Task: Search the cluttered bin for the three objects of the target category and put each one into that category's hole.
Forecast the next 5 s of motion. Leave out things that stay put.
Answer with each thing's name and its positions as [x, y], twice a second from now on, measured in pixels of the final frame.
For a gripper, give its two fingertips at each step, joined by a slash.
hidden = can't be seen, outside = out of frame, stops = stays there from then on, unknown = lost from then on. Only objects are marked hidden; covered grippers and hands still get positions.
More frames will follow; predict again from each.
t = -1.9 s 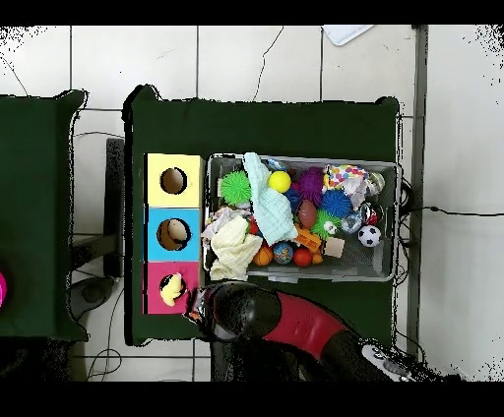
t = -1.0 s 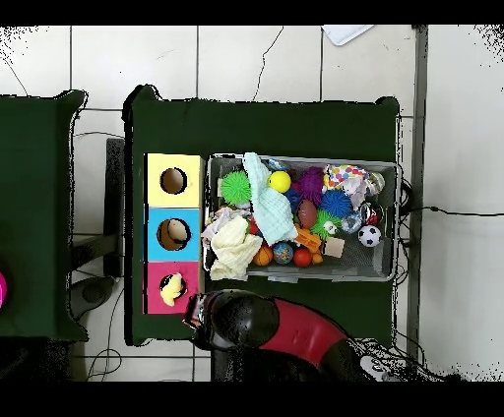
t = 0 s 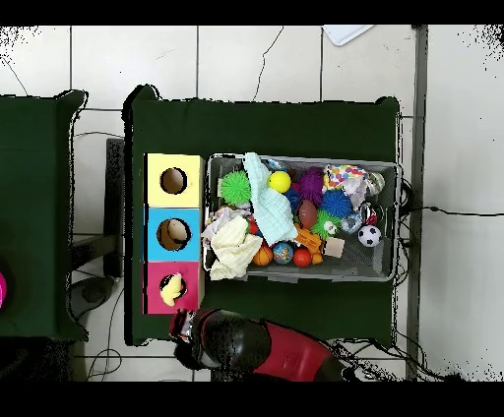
orange striped toy animal: [181, 324] [170, 308] [166, 305] [166, 305] [166, 305] [166, 304] [166, 305] [165, 306] [166, 307] [169, 310] [173, 311]
gripper: [189, 317]/[190, 317] [177, 307]/[178, 308] [170, 307]/[172, 308] [169, 307]/[171, 308] [169, 307]/[171, 308] [169, 307]/[171, 308] [169, 308]/[171, 308] [169, 308]/[171, 309] [169, 309]/[171, 309] [175, 313]/[176, 313] [179, 314]/[181, 314]

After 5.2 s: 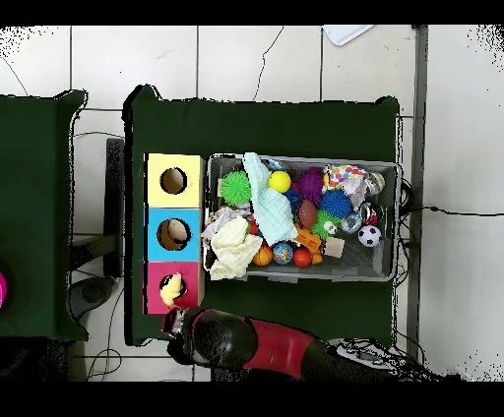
orange striped toy animal: [174, 311] [179, 309] [180, 307] [178, 304] [175, 302] [175, 299] [175, 297] [173, 295] [169, 290] [166, 286] [170, 285]
gripper: [180, 313]/[182, 313] [187, 308]/[189, 309] [188, 306]/[190, 307] [186, 304]/[188, 305] [181, 301]/[182, 302] [179, 297]/[181, 298] [180, 293]/[181, 294] [177, 293]/[179, 293] [172, 291]/[174, 291] [170, 285]/[171, 286] [174, 284]/[176, 285]

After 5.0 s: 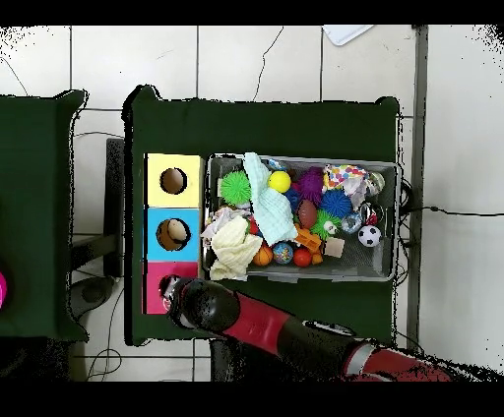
orange striped toy animal: [170, 285] [171, 283] [173, 282] [176, 283] [186, 284] [202, 286] [209, 286] [214, 287] [218, 287] [222, 285] [223, 284]
gripper: [174, 284]/[176, 284] [170, 281]/[180, 284] [172, 282]/[183, 285] [175, 283]/[186, 286] [188, 287]/[203, 291] [207, 286]/[221, 291] [210, 287]/[225, 293] [219, 281]/[233, 287] [223, 288]/[237, 294] [226, 299]/[239, 304] [221, 303]/[235, 306]

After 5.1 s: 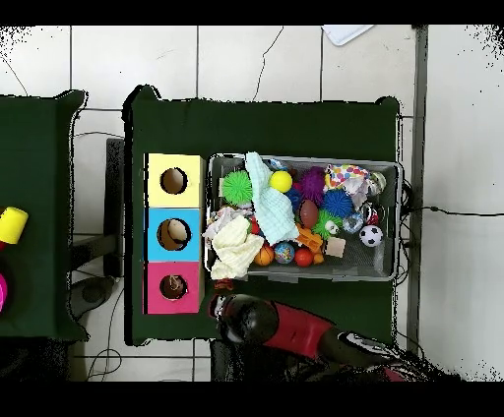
orange striped toy animal: [224, 284] [224, 284] [224, 284] [224, 284] [224, 284] [224, 284] [224, 284] [226, 284] [232, 283] stops
gripper: [220, 303]/[233, 306] [215, 307]/[228, 310] [212, 313]/[225, 316] [218, 314]/[231, 317] [223, 309]/[236, 311] [223, 310]/[236, 311] [223, 310]/[236, 311] [228, 302]/[241, 302] [248, 282]/[261, 284] [254, 278]/[268, 280] [248, 284]/[262, 285]

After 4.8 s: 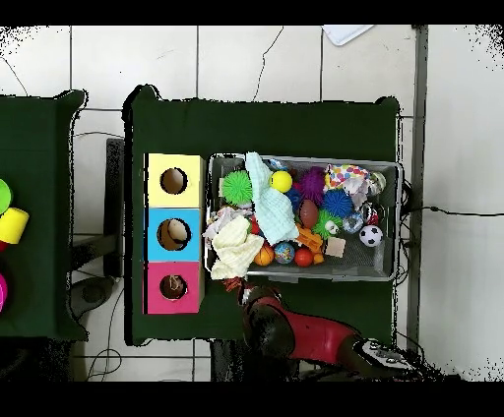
orange striped toy animal: [234, 283] [232, 284] [224, 284] stops
gripper: [251, 281]/[265, 282] [243, 284]/[256, 286] [237, 279]/[251, 280] [234, 273]/[248, 275] [230, 275]/[243, 277] [226, 275]/[240, 277] [227, 271]/[241, 273] [226, 269]/[240, 271] [228, 267]/[242, 269] [230, 265]/[244, 267] [231, 263]/[246, 265]

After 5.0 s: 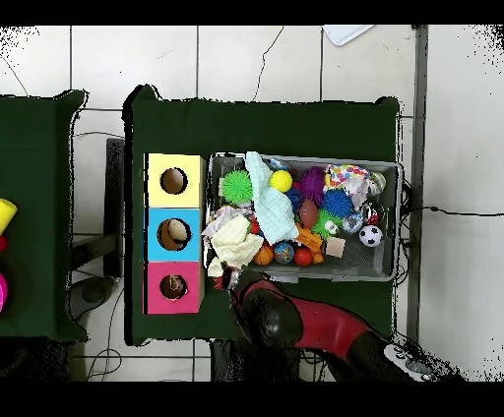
cream cloth: [235, 245] [235, 245] [235, 245] [235, 246] [239, 247] [249, 249] [265, 246] [282, 242] [292, 239] stops
light blue cloth: [271, 202] [271, 202] [271, 202] [271, 202] [271, 202] [272, 201] [272, 198] [272, 194] stops
globe-patterned ball: [284, 253] [284, 253] [284, 253] [284, 253] [286, 252] [289, 252] [297, 250] hidden hidden hidden hidden
red ball: [304, 257] [304, 257] [304, 257] [304, 257] [305, 257] [309, 257] [316, 256] hidden hidden hidden hidden
gripper: [231, 263]/[246, 265] [235, 253]/[249, 256] [237, 247]/[251, 250] [239, 249]/[251, 252] [246, 252]/[246, 252] [261, 253]/[261, 253] [281, 250]/[281, 250] [304, 238]/[304, 238] [311, 232]/[326, 231] [321, 234]/[336, 234] [329, 231]/[345, 233]

